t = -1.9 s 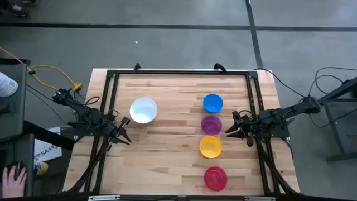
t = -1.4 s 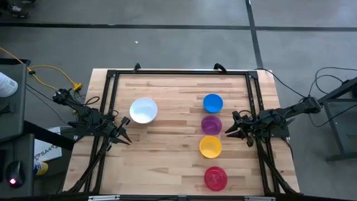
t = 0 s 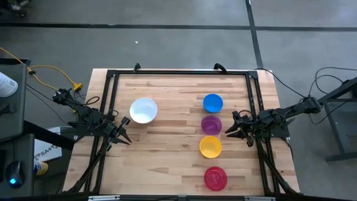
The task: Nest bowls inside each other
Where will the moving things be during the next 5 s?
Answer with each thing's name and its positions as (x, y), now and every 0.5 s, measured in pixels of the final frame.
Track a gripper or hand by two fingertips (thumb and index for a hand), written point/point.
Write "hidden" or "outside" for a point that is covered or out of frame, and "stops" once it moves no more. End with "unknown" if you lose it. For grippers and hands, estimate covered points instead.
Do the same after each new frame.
robot's right gripper: (226, 136)/(225, 133) (226, 136)/(225, 133) (226, 136)/(225, 133) (224, 126)/(223, 123) (221, 117)/(221, 114) (214, 116)/(214, 113) (220, 118)/(219, 115) (221, 111)/(220, 108) (220, 113)/(220, 111) (218, 113)/(217, 111) (217, 114)/(216, 111)

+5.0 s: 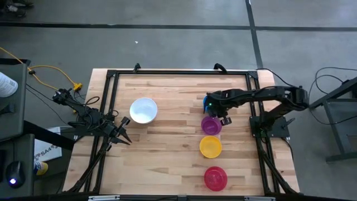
robot's right gripper: (217, 114)/(216, 111) (215, 113)/(215, 111) (215, 114)/(214, 111) (214, 106)/(214, 104) (216, 99)/(216, 96) (216, 97)/(216, 95) (216, 95)/(217, 93) (218, 97)/(219, 95) (219, 99)/(220, 97) (219, 100)/(221, 99) (220, 102)/(221, 100)

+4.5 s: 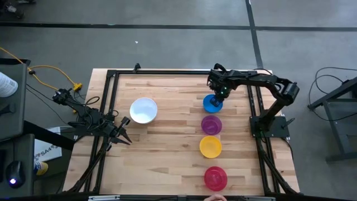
blue bowl: (213, 103) (213, 104) (213, 105) (213, 105) (205, 103) (199, 100) (194, 101) (192, 104) (190, 107) (189, 109) (189, 111)
human hand: (210, 200)/(226, 199) (210, 200)/(225, 200) (210, 200)/(225, 200) (207, 200)/(222, 199) (199, 200)/(210, 198) outside outside outside outside outside outside
robot's left gripper: (131, 144)/(130, 146) (131, 144)/(130, 146) (131, 144)/(130, 146) (131, 144)/(130, 146) (131, 144)/(130, 146) (131, 144)/(130, 146) (131, 144)/(130, 146) (131, 144)/(130, 146) (132, 141)/(131, 142) (136, 130)/(135, 132) (157, 127)/(156, 129)
robot's right gripper: (219, 100)/(221, 99) (220, 102)/(221, 100) (220, 101)/(220, 100) (219, 99)/(219, 99) (212, 98)/(212, 98) (202, 92)/(202, 92) (198, 94)/(198, 94) (196, 99)/(196, 99) (196, 100)/(196, 100) stops

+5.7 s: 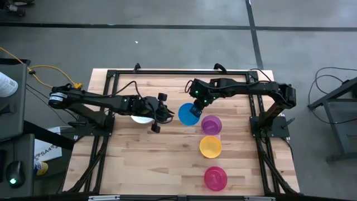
robot's left gripper: (174, 113)/(174, 115) (175, 120)/(174, 122) (177, 121)/(176, 123) (179, 125)/(178, 126) (181, 123)/(181, 124) (181, 124)/(180, 127) stops

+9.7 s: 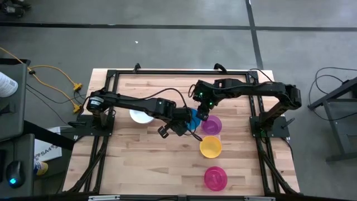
blue bowl: (190, 119) (181, 118) hidden hidden hidden (145, 108) stops
robot's left gripper: (181, 126)/(181, 126) (173, 126)/(173, 126) (165, 124)/(165, 124) (154, 116)/(154, 116) (145, 116)/(145, 116) (145, 119)/(145, 119) (145, 121)/(145, 121) (145, 119)/(144, 121) (147, 118)/(146, 120) (149, 121)/(149, 123) (153, 128)/(153, 131)
robot's right gripper: (198, 113)/(199, 109) (199, 110)/(201, 106) (200, 115)/(201, 110) (200, 115)/(201, 111) (199, 116)/(200, 112) (197, 115)/(198, 111) (196, 118)/(197, 114) (196, 120)/(197, 115) (196, 120)/(197, 115) (196, 118)/(198, 114) (207, 115)/(209, 112)

